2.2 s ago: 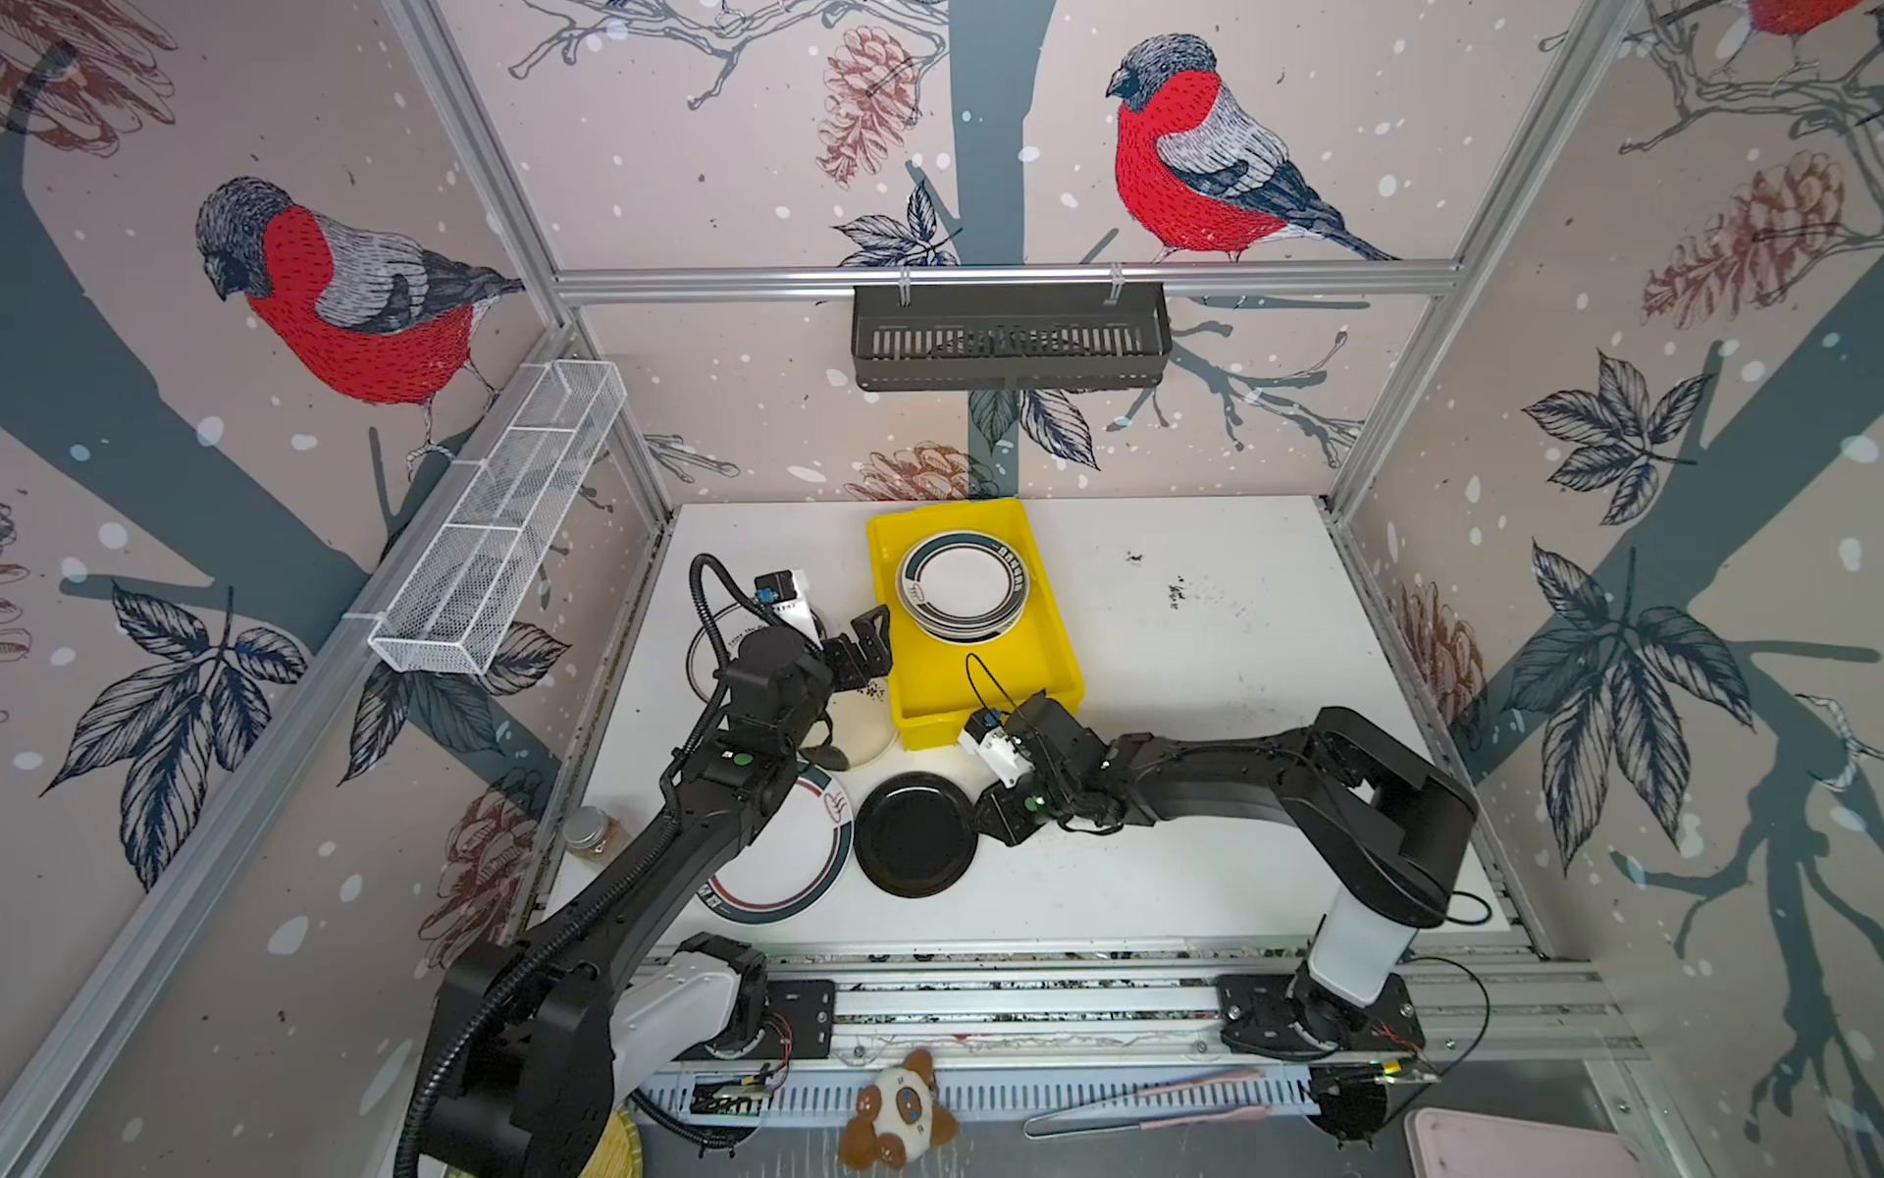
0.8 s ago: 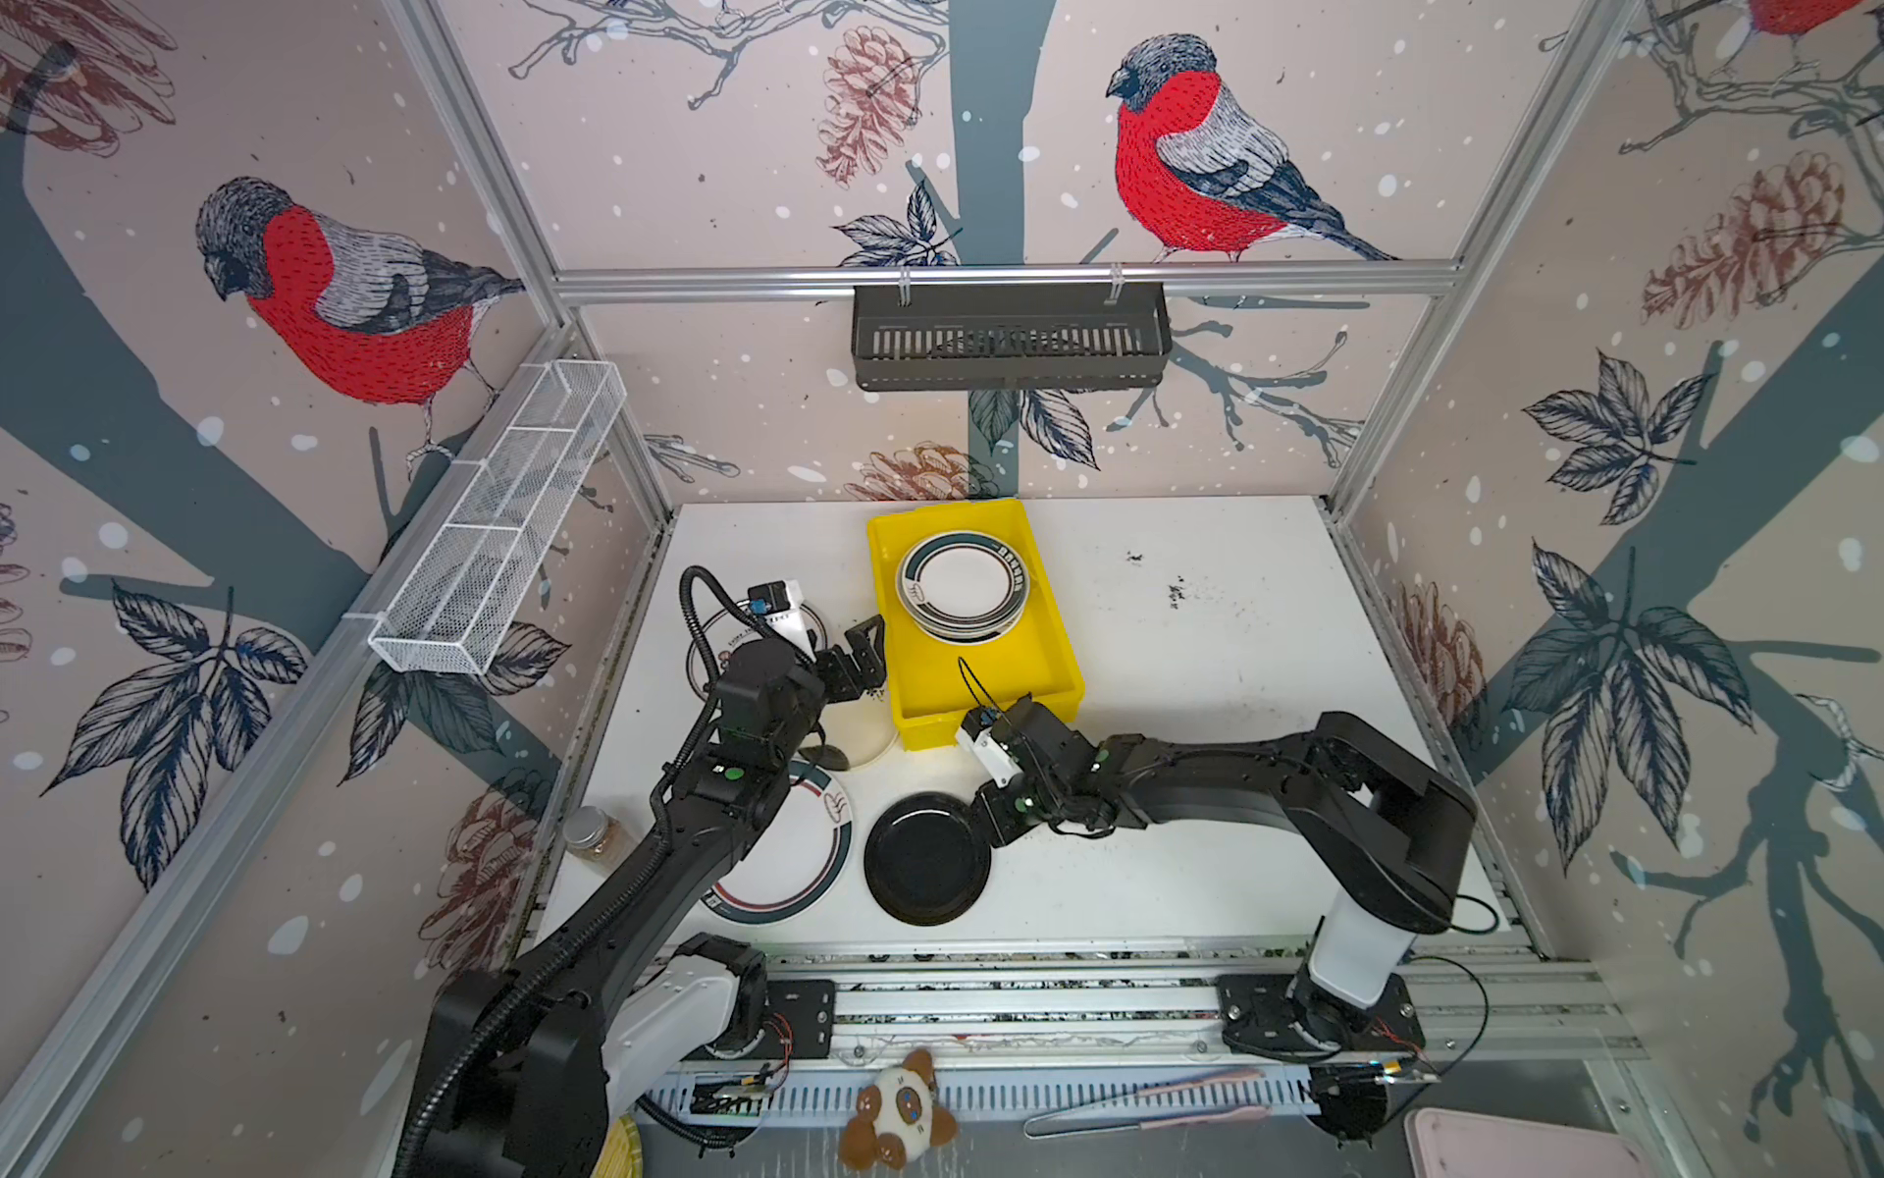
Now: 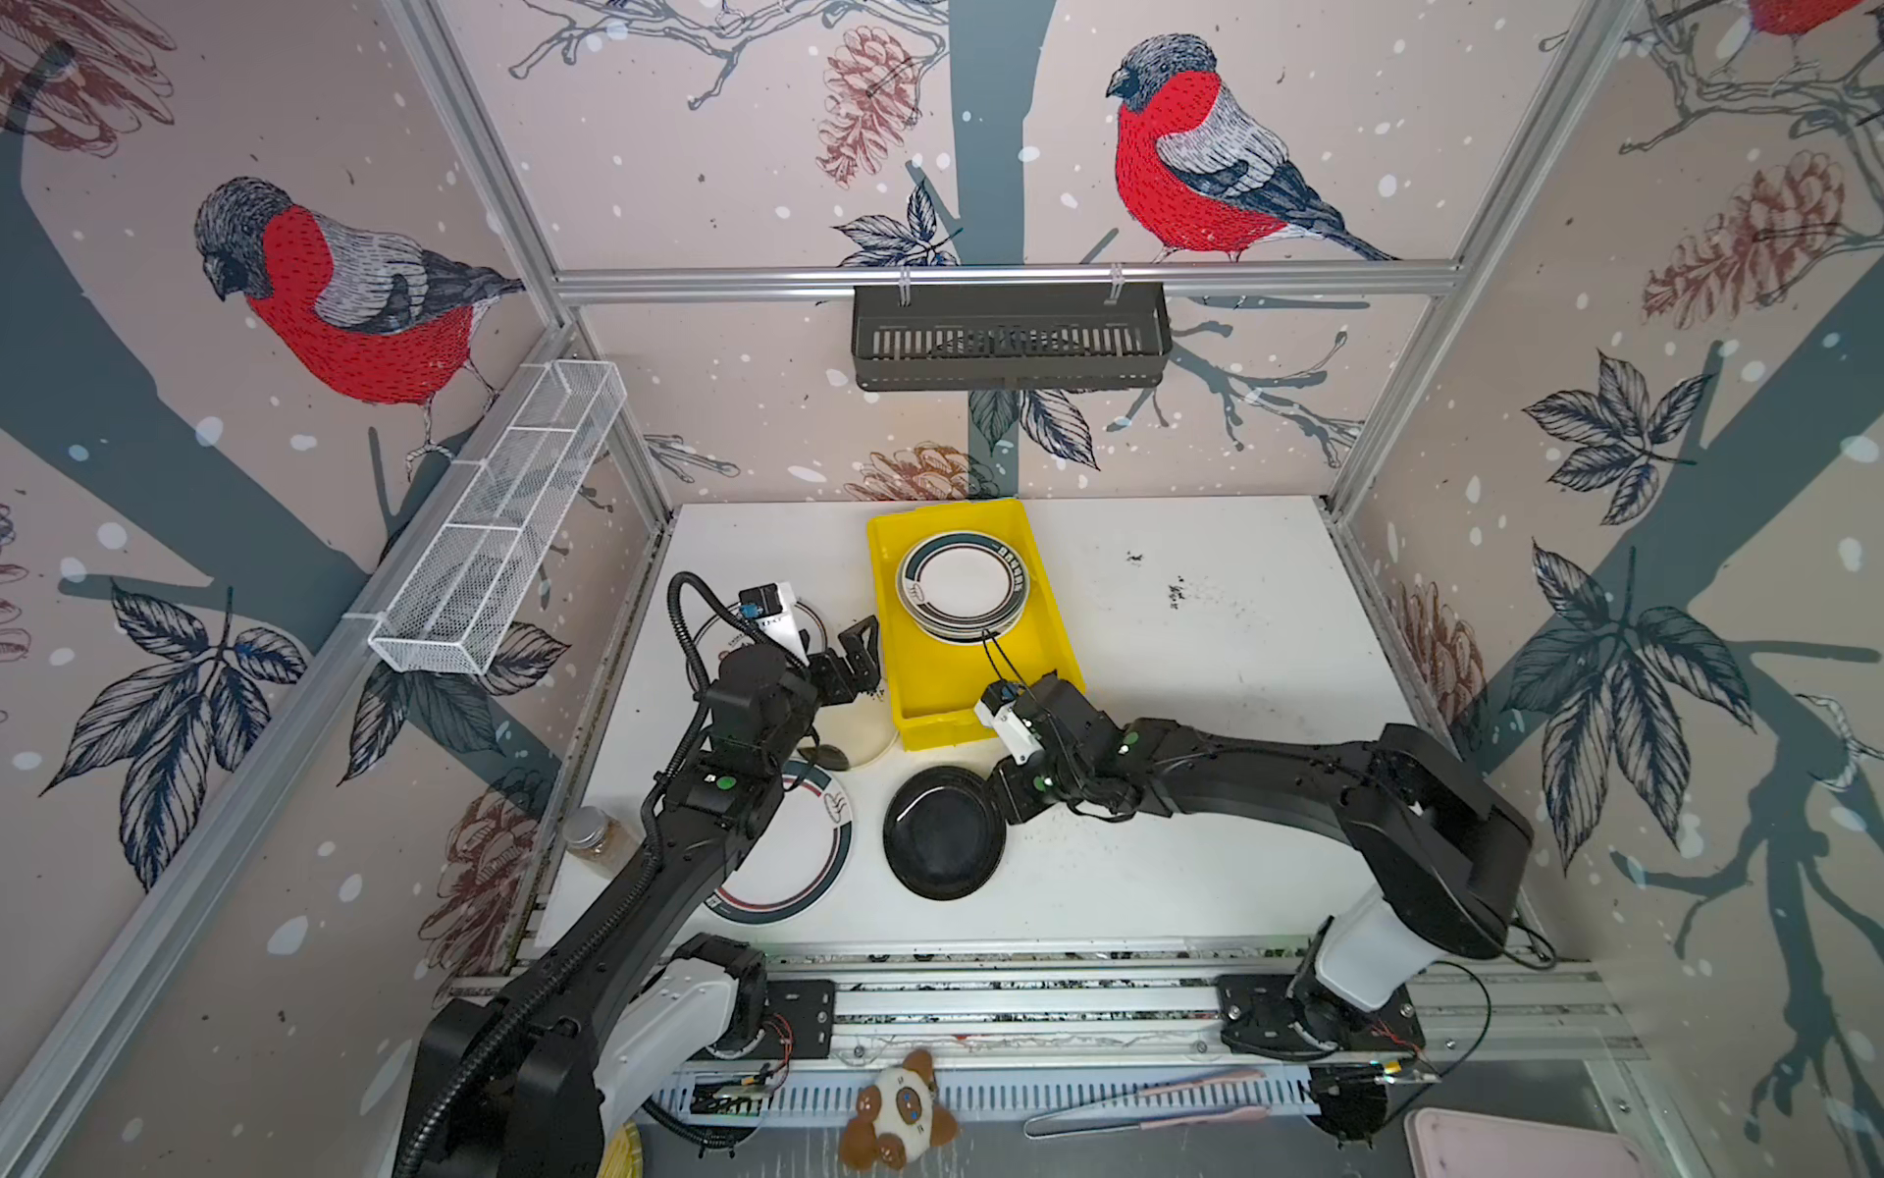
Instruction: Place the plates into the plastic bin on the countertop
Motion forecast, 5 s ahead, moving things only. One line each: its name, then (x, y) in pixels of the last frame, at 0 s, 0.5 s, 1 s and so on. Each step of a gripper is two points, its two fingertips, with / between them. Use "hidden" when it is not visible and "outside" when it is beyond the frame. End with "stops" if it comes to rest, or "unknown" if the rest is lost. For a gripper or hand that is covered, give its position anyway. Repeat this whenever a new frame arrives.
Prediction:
black plate: (945, 830) (954, 810) (963, 772) (957, 673) (957, 573) (964, 577) stops
robot's left gripper: (808, 632)/(873, 620) (807, 619)/(873, 607) (815, 605)/(879, 595) (837, 593)/(899, 585) (841, 599)/(902, 592) (829, 606)/(893, 595) (808, 613)/(873, 595) (780, 641)/(829, 609) (752, 682)/(799, 641) (732, 738)/(775, 691) (739, 728)/(768, 692)
robot's right gripper: (983, 792)/(987, 790) (995, 770)/(999, 768) (1007, 736)/(1009, 735) (994, 620)/(997, 620) (1001, 554)/(1004, 556) (981, 553)/(1014, 561) (1028, 541)/(1084, 540) (1081, 586)/(1138, 582) (1101, 638)/(1158, 633) (1119, 647)/(1176, 643) (1127, 651)/(1183, 649)

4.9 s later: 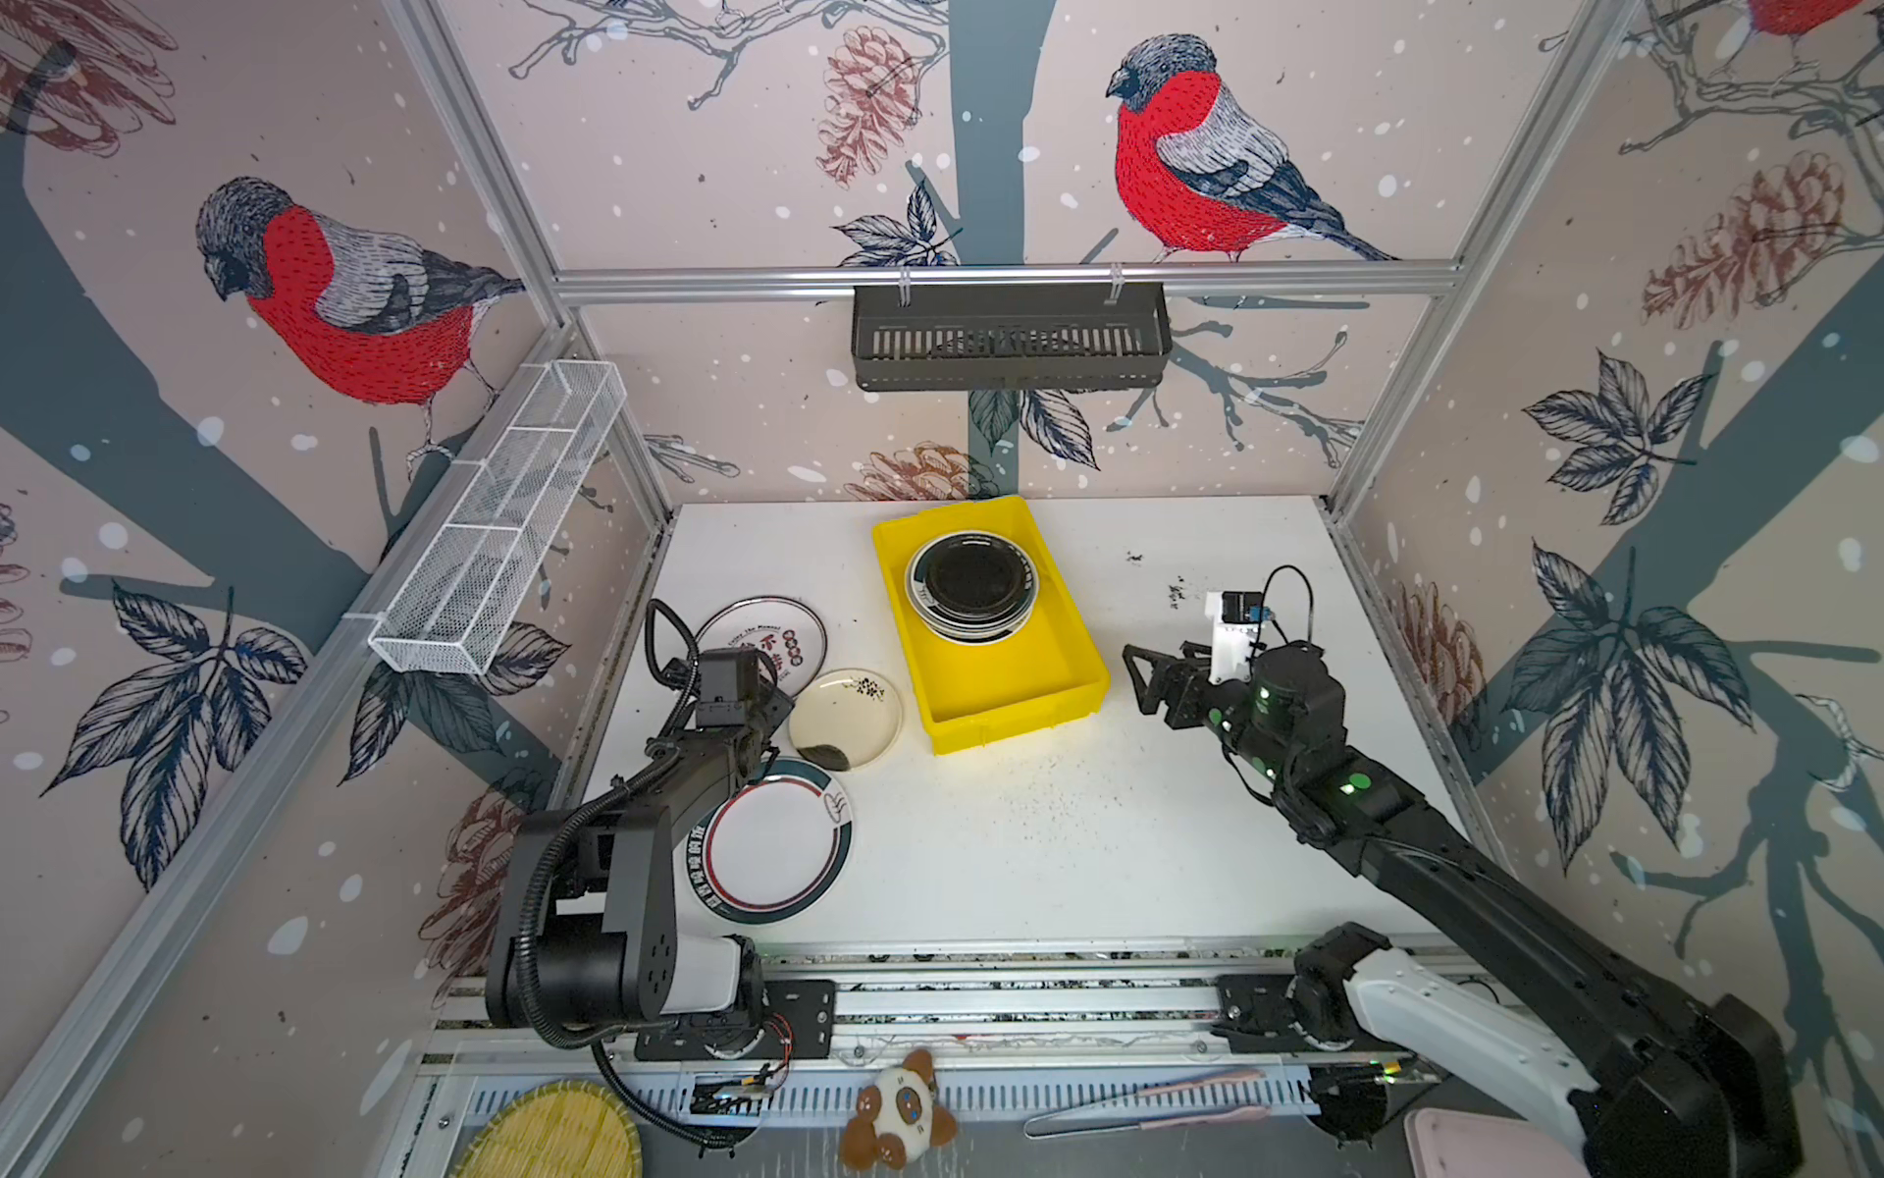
white plate with red characters: (757, 645) (758, 642) (768, 636) (792, 626) (797, 624) (836, 600) (888, 567) (938, 542) (963, 561) stops
robot's left gripper: (739, 731)/(769, 693) (745, 725)/(765, 694) (753, 699)/(760, 687) (750, 669)/(752, 666) (747, 659)/(749, 655) (741, 633)/(743, 630) (795, 561)/(798, 558) (875, 556)/(878, 554) (901, 568)/(904, 566) (909, 571)/(912, 569) (897, 569)/(923, 555)

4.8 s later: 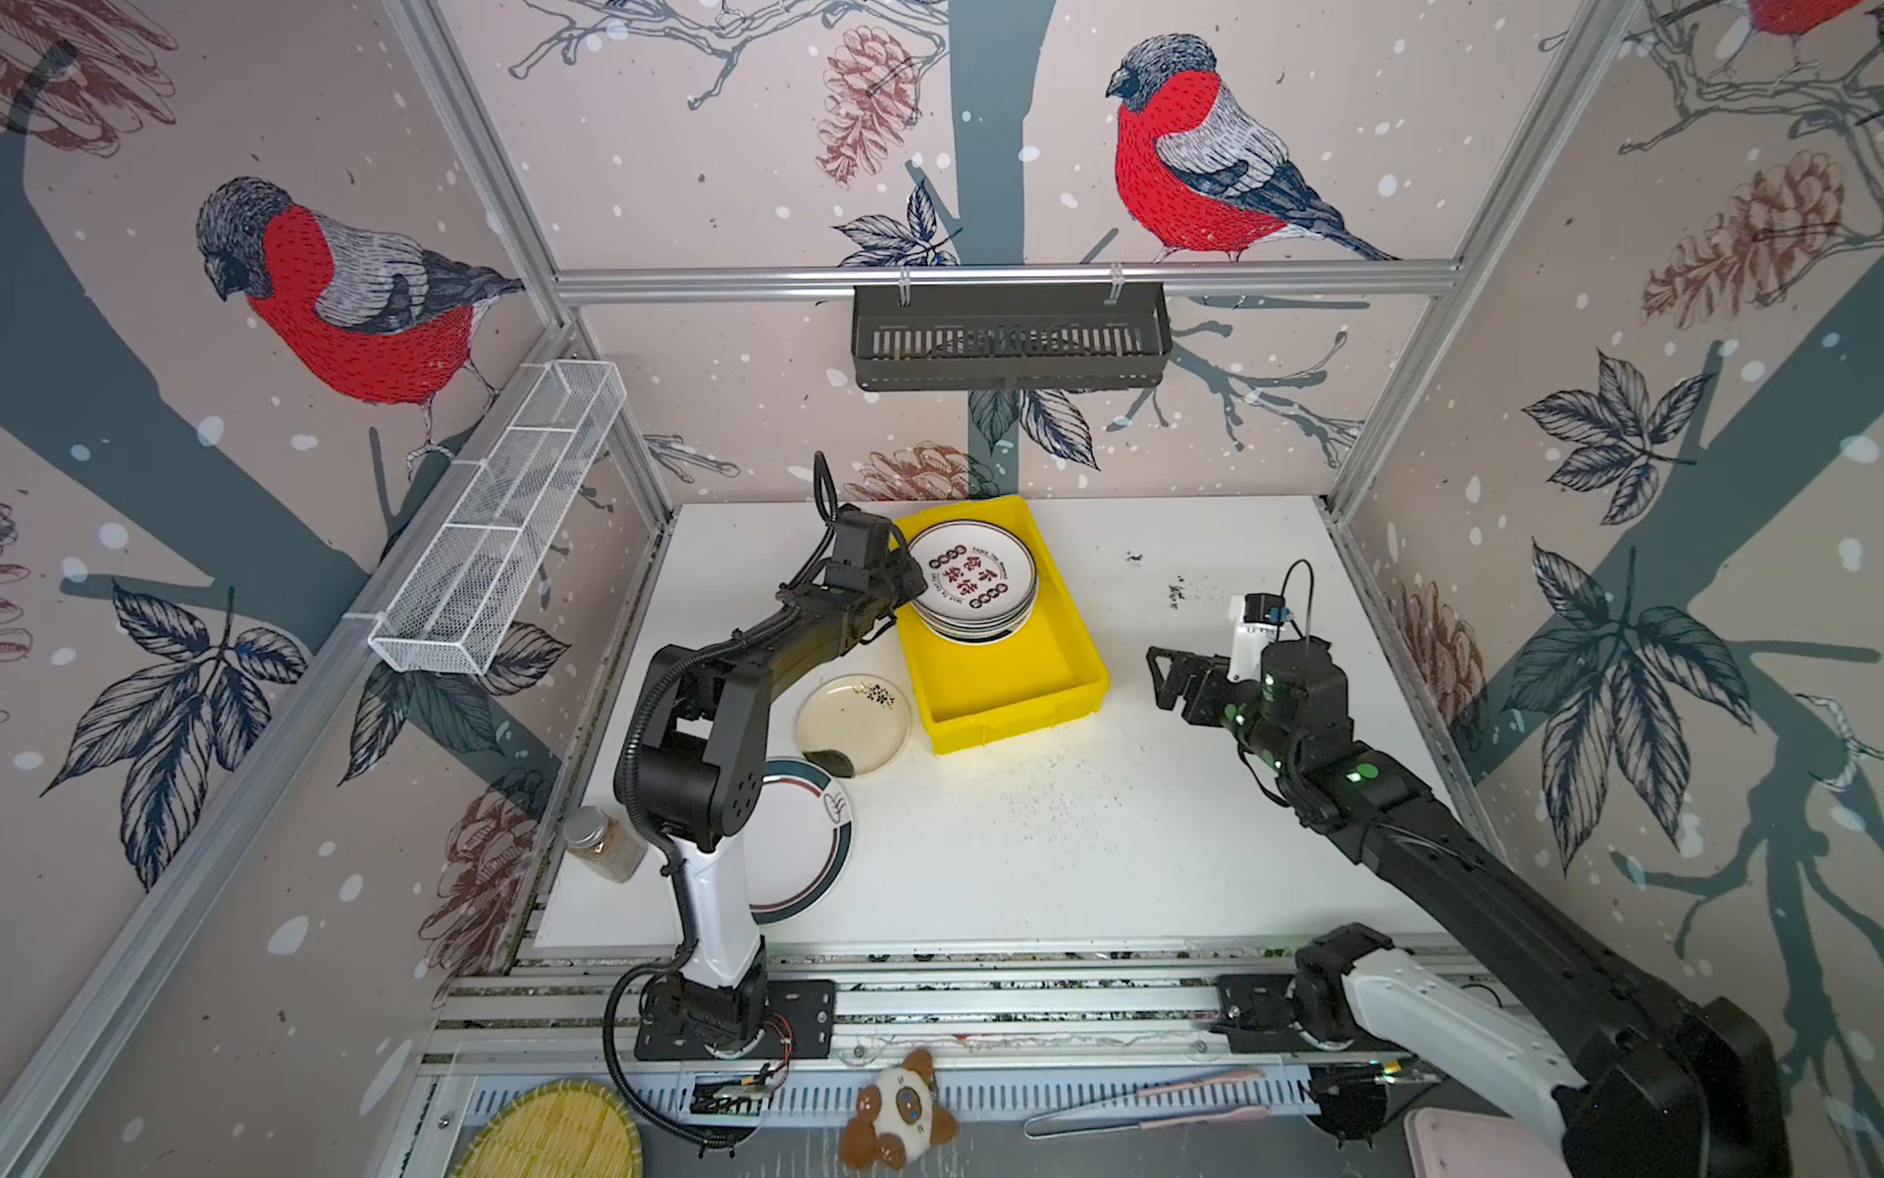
robot's left gripper: (901, 577)/(920, 567) (879, 561)/(928, 538) (828, 603)/(891, 577) (760, 683)/(823, 648) (757, 708)/(818, 671) (749, 718)/(808, 679) (743, 705)/(801, 666) stops
robot's right gripper: (1151, 652)/(1212, 661) (1130, 659)/(1189, 664) (1091, 679)/(1146, 670) (1021, 734)/(1070, 703) (946, 777)/(985, 743) (895, 800)/(928, 771) (868, 808)/(894, 789) (848, 801)/(872, 790) (837, 801)/(857, 795) (833, 806)/(850, 802) (831, 807)/(841, 805)

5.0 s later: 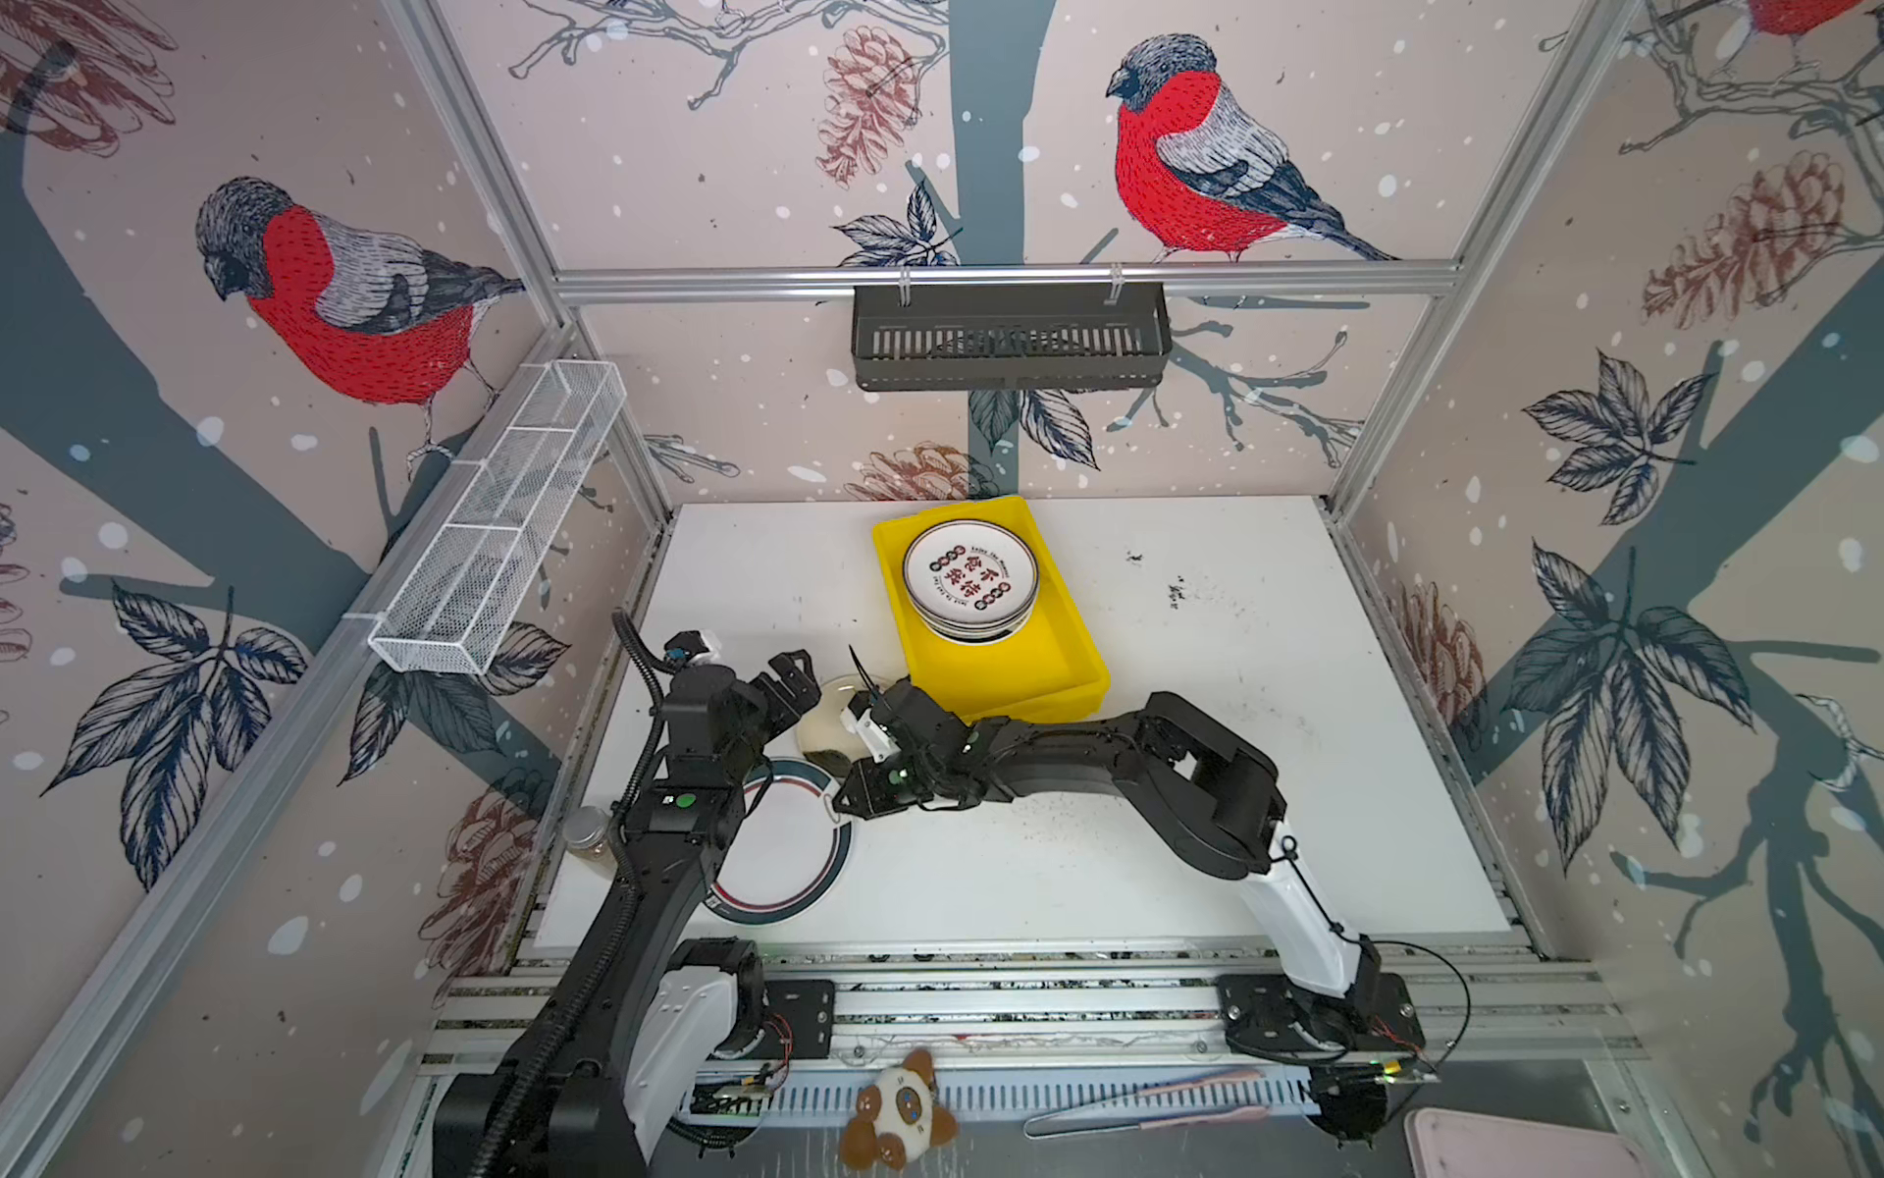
white plate with green and red rim: (771, 839) (791, 818) (811, 796) (871, 702) (941, 590) (970, 551) (973, 562) stops
robot's left gripper: (749, 695)/(804, 656) (745, 693)/(800, 654) (738, 682)/(796, 644) (737, 669)/(796, 633) (748, 670)/(806, 634) (759, 666)/(818, 634) (775, 670)/(835, 639) (769, 695)/(831, 666) (774, 750)/(825, 722) (792, 770)/(818, 750) (805, 770)/(822, 755)
robot's right gripper: (831, 807)/(841, 805) (832, 801)/(836, 801) (860, 764)/(864, 763) (914, 660)/(918, 660) (1012, 557)/(1015, 558) (1020, 533)/(1023, 534) (1004, 537)/(1034, 545) (1039, 539)/(1088, 545) (1074, 602)/(1119, 601) (1081, 634)/(1123, 631) (1089, 640)/(1128, 639)

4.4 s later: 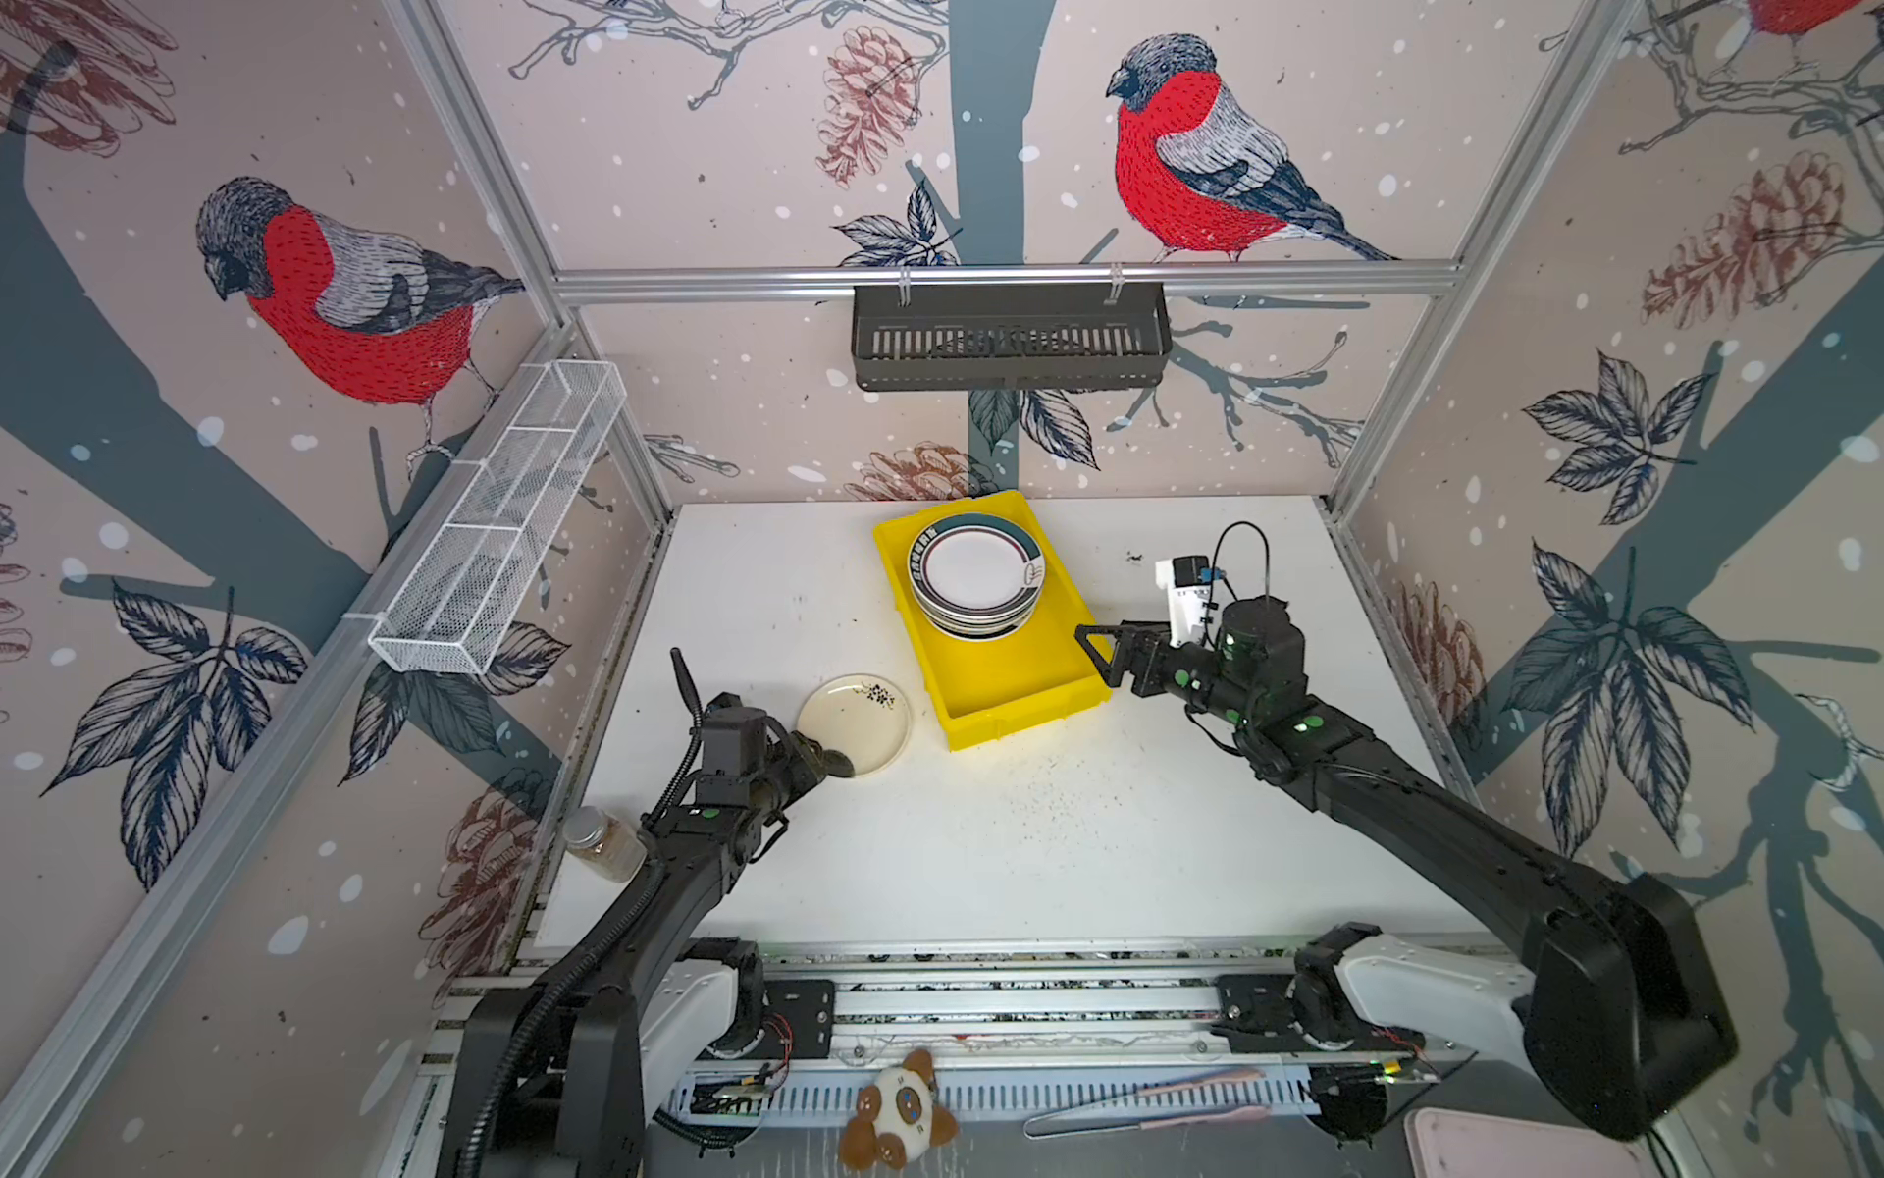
small cream plate: (854, 724) (858, 725) (862, 726) (866, 727) (848, 654) (913, 574) (951, 533) (960, 548) (967, 560) stops
robot's left gripper: (789, 769)/(818, 748) (805, 769)/(822, 753) (818, 761)/(828, 752) (820, 748)/(823, 746) (800, 676)/(803, 674) (861, 589)/(864, 587) (902, 541)/(904, 539) (914, 548)/(917, 547) (893, 551)/(929, 542) (831, 590)/(899, 582) (726, 666)/(798, 645)
robot's right gripper: (1079, 631)/(1121, 627) (1087, 638)/(1127, 636) (1090, 644)/(1128, 643) (1090, 646)/(1128, 646) (1103, 640)/(1140, 639) (1114, 640)/(1154, 640) (1127, 649)/(1170, 650) (1137, 655)/(1182, 659) (1157, 648)/(1206, 653) (1210, 649)/(1265, 669) (1270, 674)/(1332, 712)

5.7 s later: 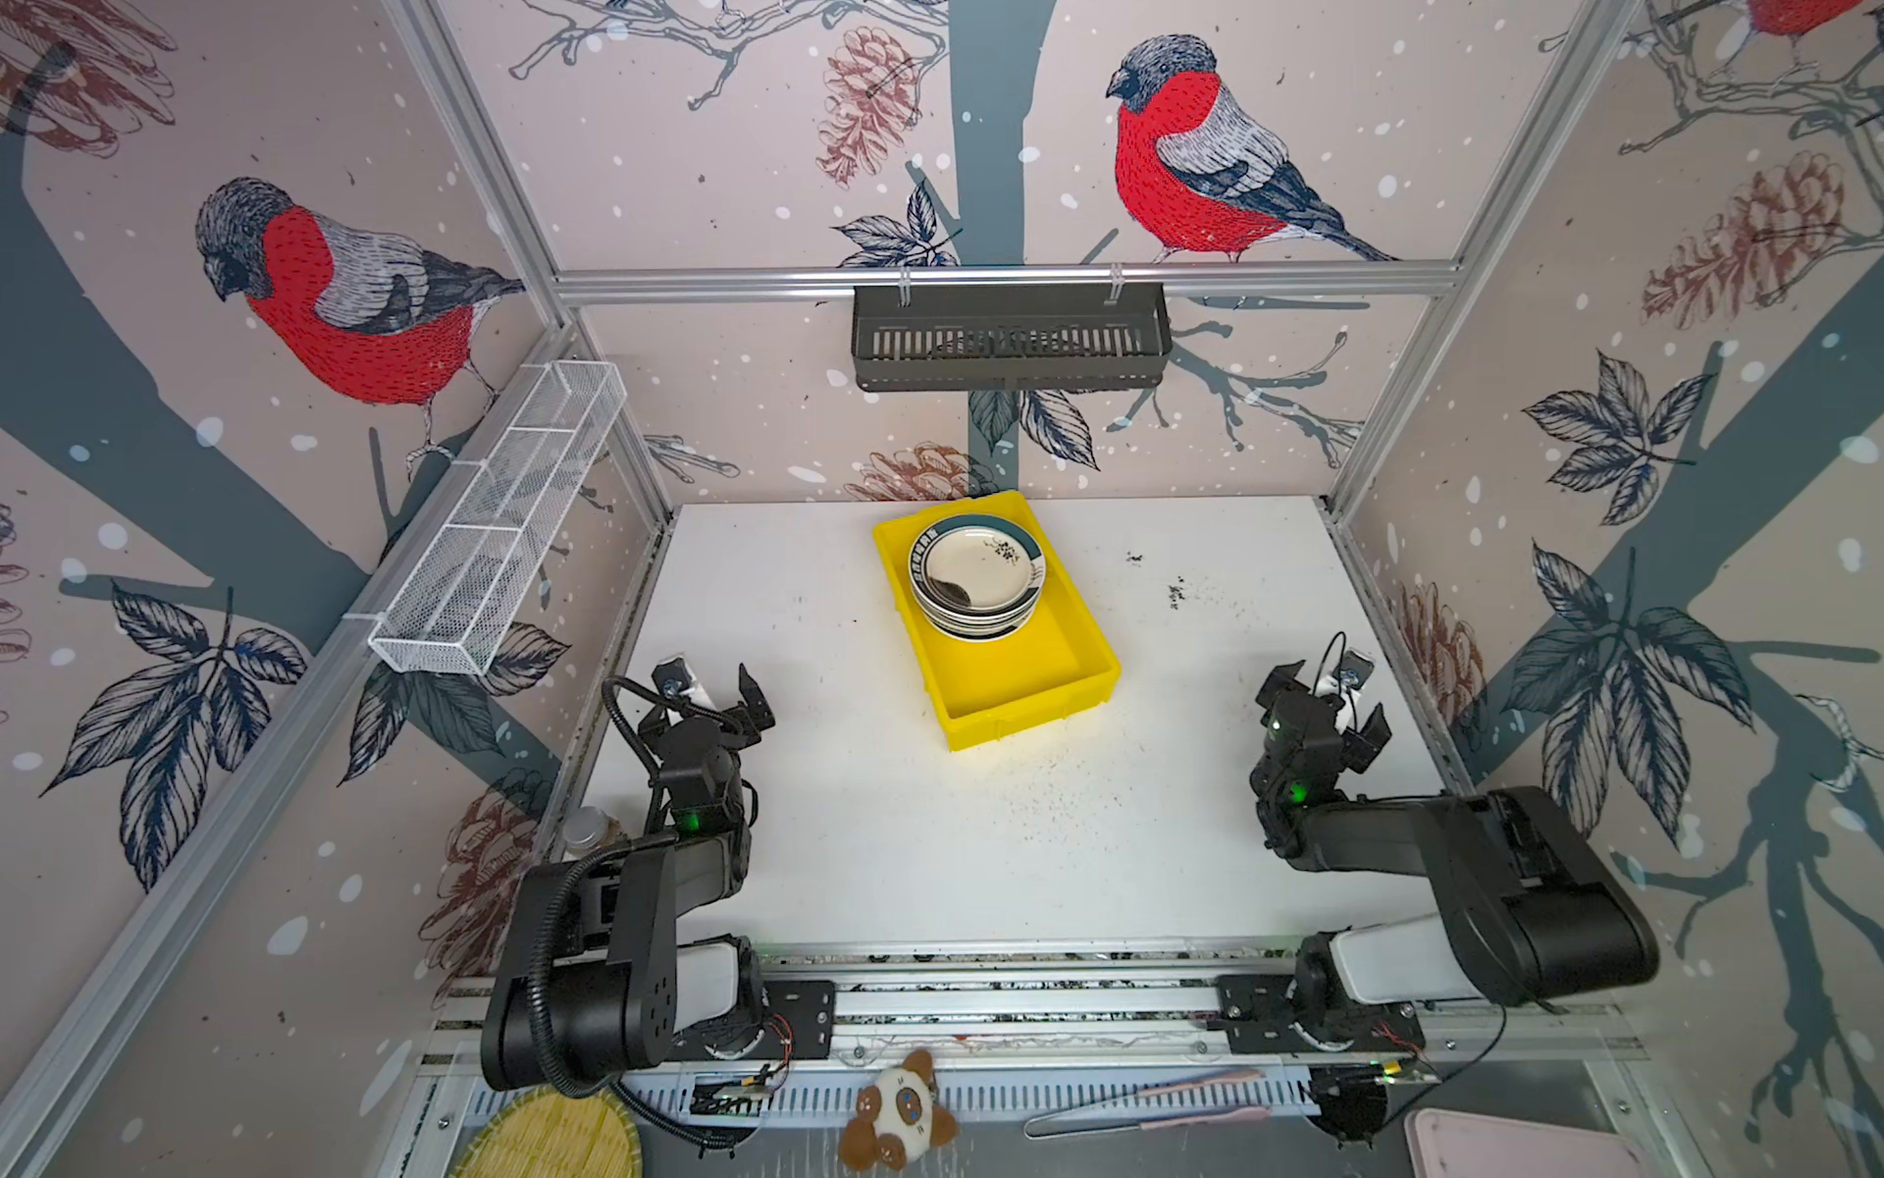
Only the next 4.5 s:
robot's left gripper: (670, 695)/(742, 669) (694, 696)/(765, 680) (699, 680)/(771, 666) (715, 678)/(786, 671) (716, 676)/(787, 669) (725, 659)/(796, 653) stops
robot's right gripper: (1302, 664)/(1374, 705) (1276, 647)/(1353, 675) (1259, 655)/(1335, 677) (1247, 664)/(1325, 680) (1260, 648)/(1336, 667) stops

